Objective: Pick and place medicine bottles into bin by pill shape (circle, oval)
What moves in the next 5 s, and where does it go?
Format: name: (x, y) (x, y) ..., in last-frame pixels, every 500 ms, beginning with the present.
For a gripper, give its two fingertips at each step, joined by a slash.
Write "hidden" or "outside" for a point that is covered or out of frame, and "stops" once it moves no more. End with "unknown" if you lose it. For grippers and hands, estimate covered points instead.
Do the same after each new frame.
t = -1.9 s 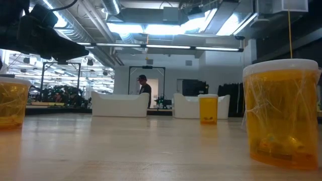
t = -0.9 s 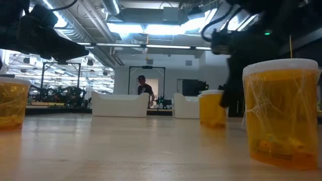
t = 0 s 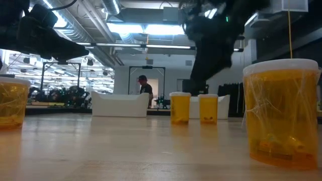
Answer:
amber pill bottle with white cap: (282, 114) (282, 114) (282, 114) (259, 113) (201, 110) (144, 108) (131, 106) stops
robot's left gripper: (89, 54)/(85, 51) (89, 54)/(85, 51) (89, 54)/(85, 51) (89, 54)/(85, 51) (89, 54)/(85, 51) (89, 54)/(85, 51) (89, 54)/(85, 51) (89, 54)/(85, 51) (89, 52)/(87, 41) (88, 50)/(86, 38) (79, 41)/(72, 28)
robot's right gripper: (192, 81)/(197, 85) (236, 12)/(241, 32) outside outside (211, 114)/(228, 119) (147, 102)/(161, 107) (129, 90)/(140, 96) (116, 19)/(129, 29) outside outside outside

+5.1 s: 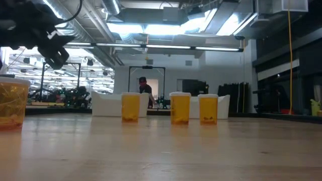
robot's left gripper: (74, 39)/(64, 25) (33, 49)/(11, 36) (16, 82)/outside (10, 85)/outside (16, 93)/outside (9, 89)/outside (18, 94)/outside (21, 110)/outside (24, 108)/outside (24, 108)/outside (32, 107)/outside

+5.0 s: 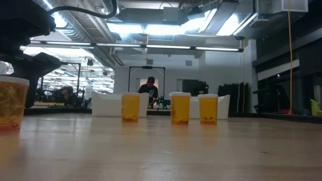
amber pill bottle with white cap: (8, 103) (34, 84) (73, 55) (107, 60) (118, 83) (117, 97) (117, 102) stops
robot's left gripper: (32, 107)/outside (32, 105)/outside (80, 54)/(65, 48) (110, 60)/(109, 58) (118, 84)/(124, 82) (115, 98)/(121, 98) (114, 100)/(121, 101) (129, 81)/(138, 80) (133, 49)/(140, 43) (95, 36)/(98, 27) (76, 33)/(72, 22)
robot's right gripper: outside outside outside outside/(151, 1) (165, 20)/(179, 27) (169, 33)/(181, 39) (168, 36)/(179, 41) (169, 36)/(179, 41) (173, 35)/(183, 41) (175, 32)/(186, 39) (146, 18)/(159, 29)

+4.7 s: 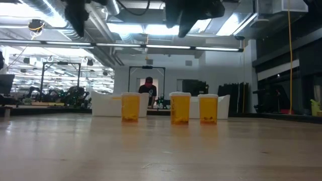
amber pill bottle with white cap: (180, 108) (180, 108) (180, 108) (180, 108) (180, 108) (180, 107) (179, 106) (165, 92) (143, 69) (136, 81) (137, 91)
robot's left gripper: (81, 36)/(81, 27) (76, 32)/(71, 21) (76, 30)/(70, 19) (80, 20)/(75, 8) (87, 11)/outside (88, 12)/outside (88, 12)/(87, 0) (90, 13)/(90, 2) (93, 13)/(95, 4) stops
robot's right gripper: (170, 29)/(181, 38) (144, 23)/(157, 33) (163, 47)/(182, 53) (181, 81)/(199, 83) (171, 88)/(188, 90) (169, 101)/(186, 102) (172, 102)/(184, 102) (152, 68)/(161, 73) (138, 55)/(146, 61) (131, 71)/(139, 77) (133, 86)/(140, 89)

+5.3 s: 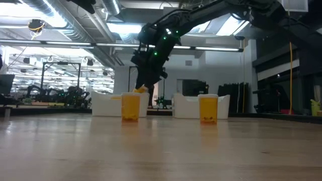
robot's left gripper: (93, 13)/(94, 5) (93, 13)/(94, 5) (93, 13)/(94, 5) (93, 13)/(94, 5) (93, 13)/(93, 5) (103, 14)/(105, 5) (133, 59)/(138, 55) (133, 89)/(136, 88) (130, 101)/(132, 101) (130, 105)/(130, 106) (128, 110)/(128, 110)
robot's right gripper: (136, 89)/(143, 90) (140, 91)/(147, 93) (139, 91)/(147, 93) (139, 90)/(146, 93) (127, 62)/(134, 66) (168, 40)/(177, 42) (206, 5)/(214, 9) outside/(216, 4) stops

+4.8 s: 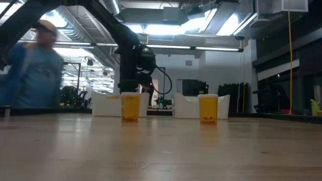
amber pill bottle with white cap: hidden hidden (133, 89) (122, 77) (115, 56) (88, 60) (41, 81) hidden hidden hidden hidden
robot's left gripper: (128, 110)/(128, 110) (127, 109)/(128, 110) (133, 91)/(133, 91) (120, 78)/(119, 76) (116, 59)/(110, 57) (99, 59)/(87, 57) (33, 82)/(15, 79) outside outside outside outside

